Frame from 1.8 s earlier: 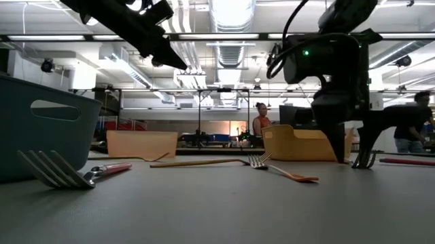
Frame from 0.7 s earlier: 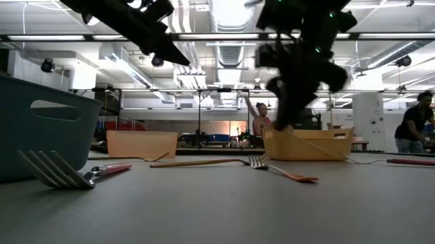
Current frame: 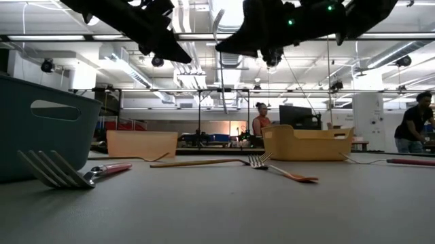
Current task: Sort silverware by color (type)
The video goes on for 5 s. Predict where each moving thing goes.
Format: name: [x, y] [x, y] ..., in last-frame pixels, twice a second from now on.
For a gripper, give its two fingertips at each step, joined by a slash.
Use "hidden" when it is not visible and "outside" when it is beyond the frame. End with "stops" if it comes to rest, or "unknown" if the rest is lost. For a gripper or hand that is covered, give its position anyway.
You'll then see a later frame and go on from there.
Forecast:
orange-handled fork: [221, 62] [219, 52] [207, 50] [196, 48] [188, 49] [186, 47] [186, 37] [173, 46] [181, 52] [182, 54] [183, 56]
robot's left gripper: [188, 61]/[190, 61] [191, 43]/[192, 41] [191, 47]/[195, 43] [186, 59]/[195, 57] [193, 57]/[196, 57] [198, 51]/[198, 51] [194, 23]/[194, 23] stops
robot's right gripper: [217, 49]/[217, 49] [220, 30]/[220, 31] [208, 41]/[208, 41] [196, 33]/[197, 33] [194, 31]/[195, 32] [192, 32]/[193, 33] [191, 22]/[198, 32] [190, 14]/[194, 23] [188, 40]/[190, 51] [165, 45]/[168, 54] [165, 48]/[165, 48]

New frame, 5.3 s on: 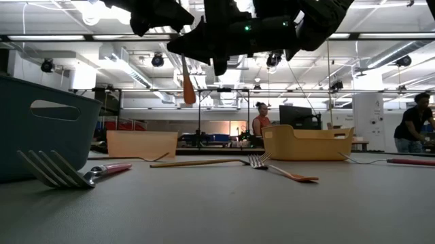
orange-handled fork: [184, 57] [197, 67] [208, 65] [211, 60] [213, 59] [214, 58] [228, 65] [233, 84] [218, 82] [220, 63] [211, 50]
robot's left gripper: [192, 20]/[193, 20] [183, 23]/[188, 18] [183, 31]/[191, 25] [202, 33]/[213, 26] [207, 33]/[218, 27] [211, 31]/[220, 26] [203, 33]/[214, 28] [203, 29]/[213, 23] [205, 33]/[215, 29] [197, 15]/[204, 11] [209, 3]/outside
robot's right gripper: [169, 49]/[169, 49] [182, 56]/[182, 56] [202, 57]/[202, 57] [203, 56]/[203, 56] [203, 57]/[203, 57] [201, 56]/[201, 56] [222, 55]/[222, 55] [223, 67]/[223, 67] [214, 64]/[214, 64] [214, 45]/[214, 45] [200, 30]/[200, 30]

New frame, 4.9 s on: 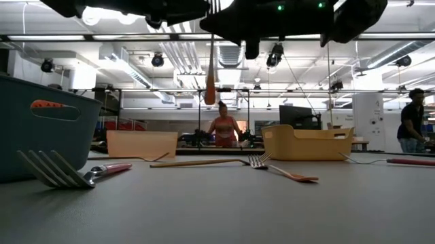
orange-handled fork: [211, 49] [210, 55] [209, 60] [213, 58] [215, 55] [211, 55] [198, 77] [201, 121] [203, 157] stops
robot's left gripper: [205, 12]/[209, 6] [221, 10]/[225, 0] [230, 17]/[231, 14] [230, 16]/[230, 16] [227, 8]/[227, 8] [220, 5]/[220, 5] [218, 5]/[218, 5] [218, 8]/[218, 8] [197, 64]/[197, 64] [192, 109]/[192, 109] [198, 132]/[198, 132]
robot's right gripper: [201, 28]/[201, 28] [199, 30]/[199, 30] [198, 36]/[198, 36] [197, 37]/[198, 39] [197, 47]/[201, 54] [200, 60]/[202, 65] [201, 55]/[201, 55] [209, 82]/[209, 82] [259, 116]/[259, 116] [270, 83]/[270, 83] [284, 61]/[284, 61]

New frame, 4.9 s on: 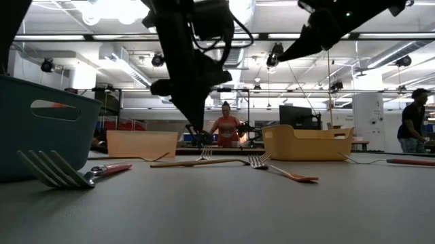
orange-handled fork: [203, 157] [203, 157] [203, 157] [203, 157] [203, 157] [201, 158] [197, 139] [182, 101] [156, 81] [162, 87] [166, 96]
robot's left gripper: [199, 128]/[199, 128] [201, 138]/[202, 138] [198, 140]/[210, 139] [198, 149]/[211, 148] [191, 160]/[204, 160] [203, 162]/[207, 163] [207, 146]/[207, 146] [183, 96]/[183, 96] [158, 84]/[158, 84] [159, 90]/[159, 90] [174, 98]/[174, 98]
robot's right gripper: [279, 61]/[279, 61] [294, 58]/[294, 58] [294, 55]/[294, 55] [294, 55]/[294, 55] [294, 55]/[294, 55] [294, 54]/[294, 54] [294, 54]/[294, 54] [293, 53]/[293, 53] [278, 47]/[278, 47] [264, 76]/[264, 76] [252, 82]/[252, 82]

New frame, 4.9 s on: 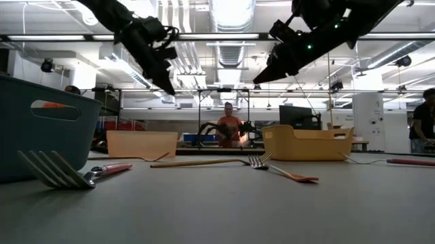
orange-handled fork: [167, 91] [166, 114] [152, 126] [148, 131] [148, 133] [145, 136] [143, 137] [142, 138] [142, 138] [139, 142] hidden
peach plastic bin: [142, 144] [142, 144] [142, 144] [142, 144] [141, 144] [138, 144] [135, 144] stops
robot's left gripper: [174, 94]/[174, 94] [172, 112]/[172, 112] [159, 125]/[159, 125] [155, 131]/[155, 131] [153, 133]/[153, 133] [150, 135]/[150, 135] [147, 138]/[147, 138] [146, 139]/[146, 139] [146, 139]/[146, 139] [146, 139]/[146, 139] [150, 129]/[150, 129]
robot's right gripper: [254, 83]/[254, 83] [254, 89]/[254, 89] [254, 90]/[254, 90] stops

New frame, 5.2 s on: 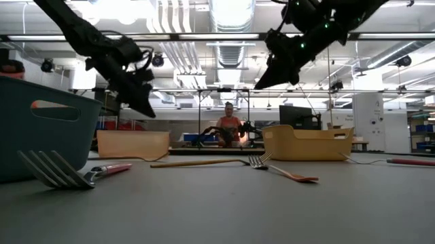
robot's left gripper: [154, 117]/[154, 117] [169, 93]/[169, 93] [166, 94]/[166, 94] [138, 106]/[138, 106] [134, 103]/[134, 103] [128, 107]/[128, 107] [142, 98]/[142, 98] [165, 62]/[165, 62] [174, 54]/[174, 54] [174, 40]/[174, 40] [178, 20]/[178, 20]
robot's right gripper: [256, 88]/[256, 88] [268, 76]/[268, 76] [301, 78]/[301, 78] [343, 101]/[343, 101] [336, 111]/[336, 112] [358, 134]/[358, 134] [355, 136]/[355, 136] [380, 133]/[380, 133] [402, 154]/[402, 154] [383, 163]/[386, 162] [383, 168]/[384, 167]

